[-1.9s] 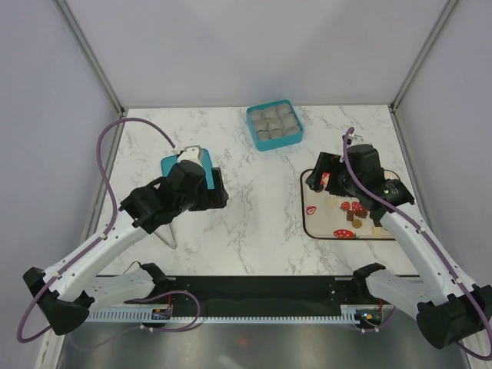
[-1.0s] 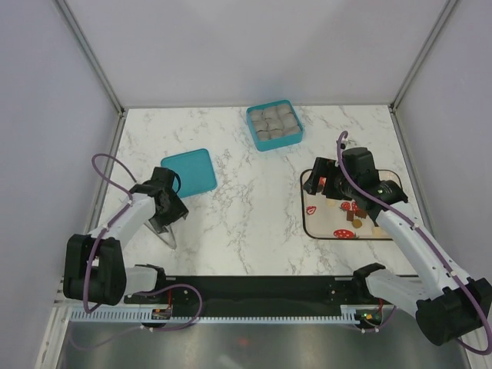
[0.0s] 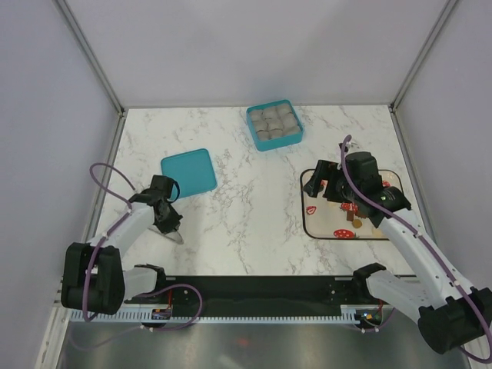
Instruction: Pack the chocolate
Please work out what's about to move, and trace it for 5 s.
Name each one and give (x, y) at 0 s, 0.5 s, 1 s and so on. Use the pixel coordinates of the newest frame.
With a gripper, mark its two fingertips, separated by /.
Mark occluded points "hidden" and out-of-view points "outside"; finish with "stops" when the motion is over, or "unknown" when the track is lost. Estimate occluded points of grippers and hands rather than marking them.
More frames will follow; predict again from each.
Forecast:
metal tongs: (158, 215) (157, 199) (221, 197) (258, 199) (259, 203) stops
robot's left gripper: (175, 228)/(175, 228) (183, 212)/(183, 212) (253, 212)/(253, 212) (268, 220)/(268, 220) (265, 226)/(279, 225) (261, 195)/(287, 194) (207, 184)/(229, 182) (192, 188)/(215, 191) (182, 190)/(206, 191) stops
robot's right gripper: (304, 188)/(327, 191) (308, 188)/(330, 191) (310, 190)/(332, 193) (315, 192)/(338, 195) (314, 193)/(338, 196) (311, 190)/(335, 195) (278, 196)/(302, 196) (255, 207)/(279, 202) (252, 215)/(275, 208) (250, 216)/(273, 209) (250, 213)/(269, 208)

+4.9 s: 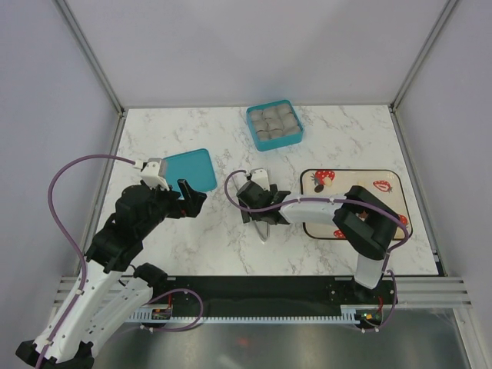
metal tongs: (258, 204) (271, 195) (286, 189) (305, 190) (325, 190) (333, 193) (332, 195) (333, 193) (322, 162) (301, 129) (293, 121)
robot's right gripper: (249, 213)/(270, 208) (257, 206)/(273, 201) (290, 193)/(306, 191) (321, 195)/(334, 195) (329, 199)/(341, 200) (326, 201)/(337, 202) (327, 201)/(336, 202) (329, 201)/(337, 201) (322, 177)/(330, 177) (296, 127)/(303, 127) (289, 125)/(296, 124)

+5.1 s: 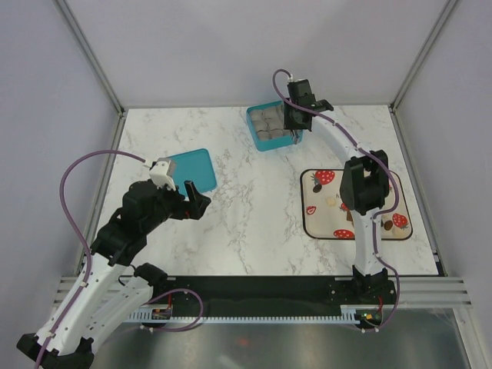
metal tongs: (292, 121) (291, 120) (290, 119) (314, 141) (325, 179) (321, 199) (322, 197) (322, 198) (319, 182) (294, 137) (280, 124)
robot's right gripper: (289, 126)/(295, 125) (287, 125)/(295, 125) (287, 123)/(297, 122) (308, 135)/(319, 135) (321, 194)/(333, 195) (316, 204)/(327, 205) (317, 205)/(328, 206) (318, 206)/(327, 207) (317, 188)/(325, 189) (290, 139)/(297, 139) (276, 125)/(283, 125)

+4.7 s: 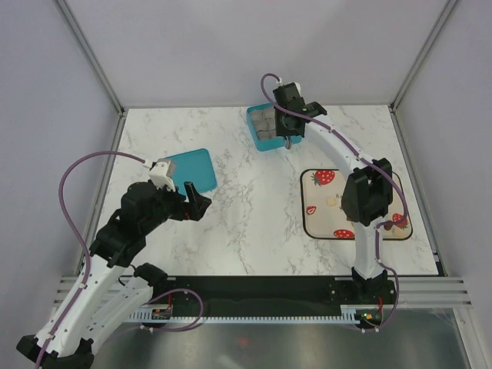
metal tongs: (283, 124) (278, 124) (274, 124) (276, 121) (296, 135) (328, 179) (335, 204) (336, 214) (335, 218) (333, 216) (321, 189)
robot's right gripper: (282, 132)/(289, 131) (273, 125)/(280, 124) (272, 129)/(280, 128) (272, 123)/(282, 122) (294, 131)/(304, 130) (324, 191)/(336, 191) (331, 213)/(343, 214) (332, 221)/(345, 221) (329, 223)/(341, 223) (327, 222)/(339, 223) (323, 200)/(331, 201)

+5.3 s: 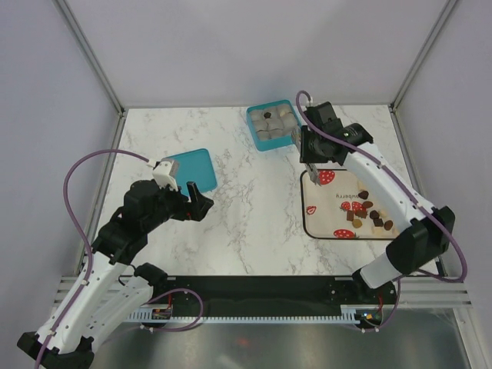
metal tongs: (306, 155) (279, 129) (266, 129) (263, 130) (264, 127) (289, 139) (333, 162) (364, 185) (364, 190) (362, 193) (359, 189)
robot's right gripper: (303, 159)/(310, 159) (273, 129)/(280, 129) (262, 130)/(269, 129) (261, 134)/(269, 133) (260, 130)/(270, 129) (276, 124)/(287, 123) (322, 166)/(334, 166) (357, 192)/(369, 196) (356, 197)/(368, 200) (354, 197)/(365, 200) (354, 198)/(362, 200)

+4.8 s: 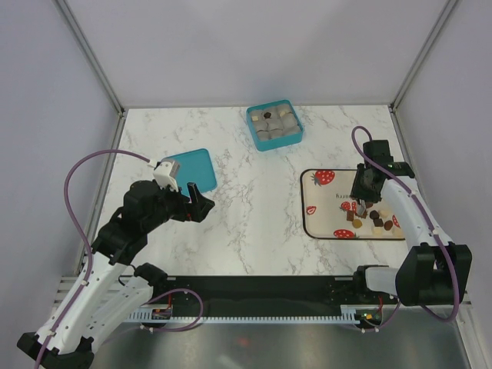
metal tongs: (362, 194) (354, 182) (314, 143) (295, 127) (292, 128) (292, 128) (295, 125) (311, 139) (335, 180) (354, 202) (367, 201)
robot's right gripper: (355, 198)/(363, 200) (349, 186)/(356, 187) (310, 144)/(316, 144) (292, 130)/(298, 130) (291, 135)/(297, 134) (290, 136)/(298, 135) (290, 133)/(299, 132) (309, 138)/(319, 138) (330, 187)/(340, 187) (352, 210)/(362, 212) (358, 205)/(370, 210)

